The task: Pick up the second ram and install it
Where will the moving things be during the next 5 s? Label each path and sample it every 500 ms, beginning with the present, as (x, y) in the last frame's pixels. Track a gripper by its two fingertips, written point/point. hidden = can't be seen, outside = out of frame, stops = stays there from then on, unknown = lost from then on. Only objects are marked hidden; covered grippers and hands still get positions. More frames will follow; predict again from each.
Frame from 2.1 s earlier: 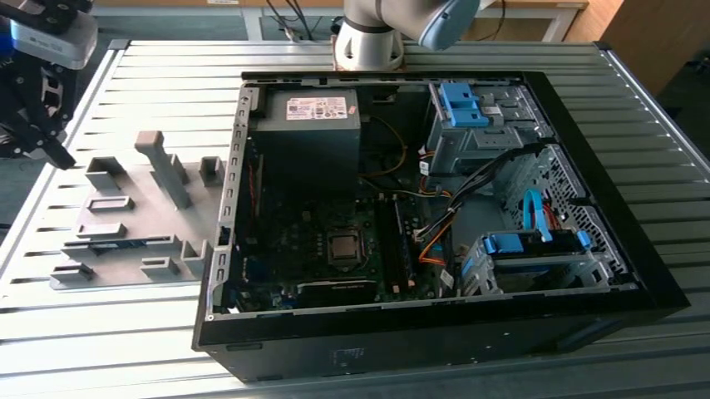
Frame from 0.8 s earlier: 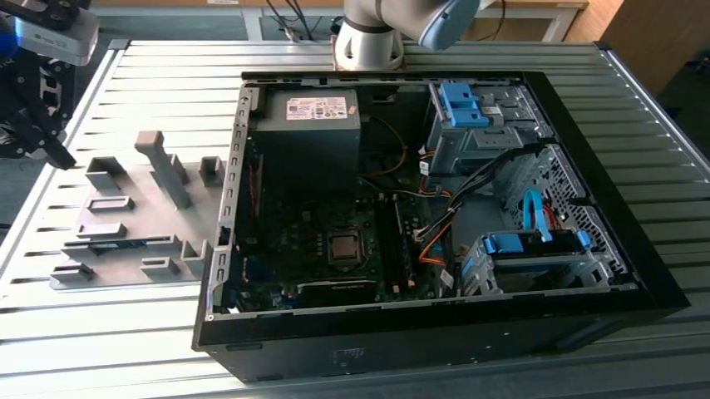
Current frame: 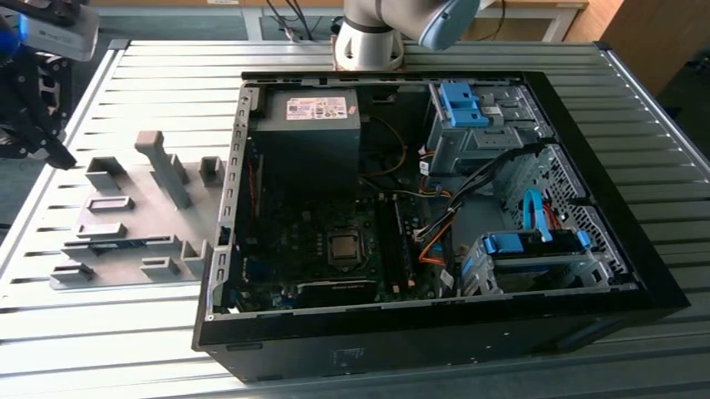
gripper: (66, 174)/(66, 174) (67, 175)/(66, 175) (67, 175)/(67, 175) (67, 176)/(67, 176) (68, 176)/(68, 177) (68, 177)/(68, 177) (68, 177)/(68, 178) (70, 180)/(70, 180) (73, 183)/(73, 183) (76, 185)/(75, 186) (79, 181)/(74, 195)

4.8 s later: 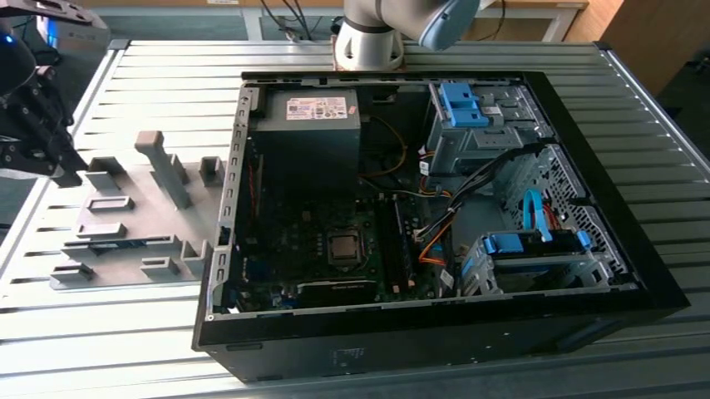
gripper: (78, 181)/(75, 191) (83, 181)/(76, 200) (82, 184)/(74, 203) (80, 189)/(71, 208) (85, 194)/(76, 212) (87, 196)/(78, 214) (90, 200)/(82, 219) (94, 206)/(85, 224) (96, 210)/(87, 228) (99, 215)/(90, 233) (101, 218)/(92, 236)

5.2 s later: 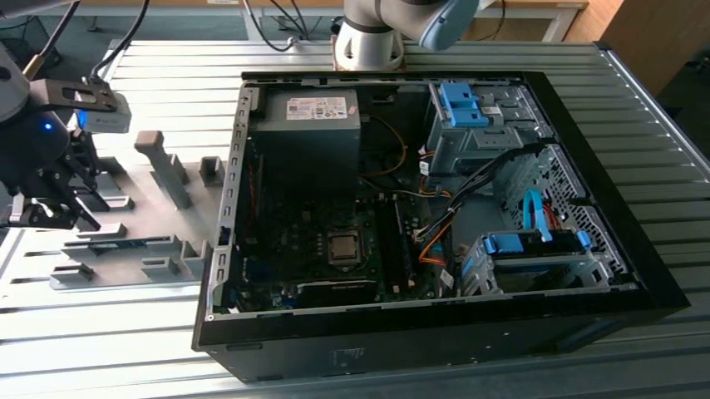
gripper: (101, 218)/(93, 236) (104, 222)/(96, 240) (106, 226)/(99, 244) (108, 228)/(100, 246) (110, 230)/(103, 248) (112, 234)/(106, 252) (115, 238)/(108, 255) (118, 241)/(111, 258) stops

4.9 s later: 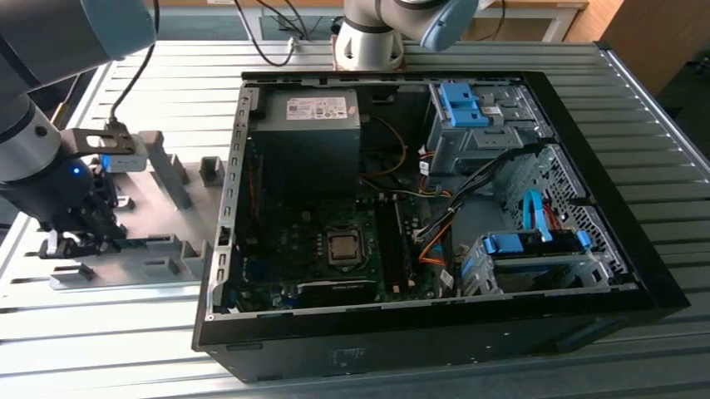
gripper: (118, 245)/(114, 257) (119, 246)/(115, 258) (119, 246)/(115, 257) (118, 249)/(116, 254) (117, 250)/(116, 253) (117, 250)/(116, 253) (117, 250)/(116, 253) (117, 250)/(116, 253) (114, 247)/(113, 250) (109, 243)/(108, 245) (105, 239)/(104, 241)

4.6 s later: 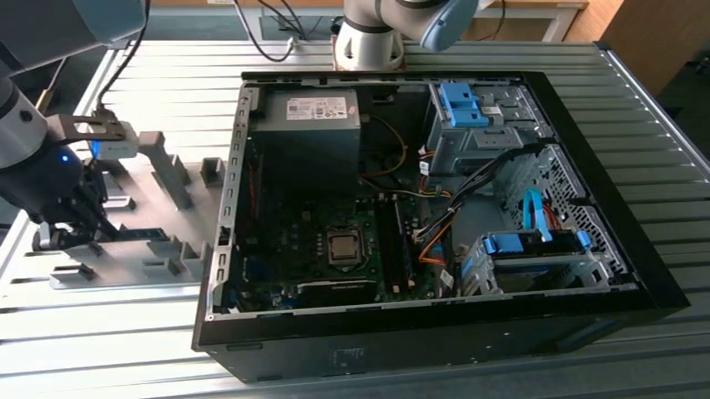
RAM stick: (110, 236) (108, 234) (107, 233) (106, 231) (105, 231) (102, 229) (100, 226) (98, 224) (97, 223) stops
gripper: (108, 242)/(107, 244) (104, 238)/(104, 241) (103, 237)/(103, 240) (103, 237)/(102, 240) (103, 237)/(102, 239) (101, 235)/(101, 238) (99, 233)/(98, 236) (97, 231)/(96, 234) (96, 230)/(95, 233) stops

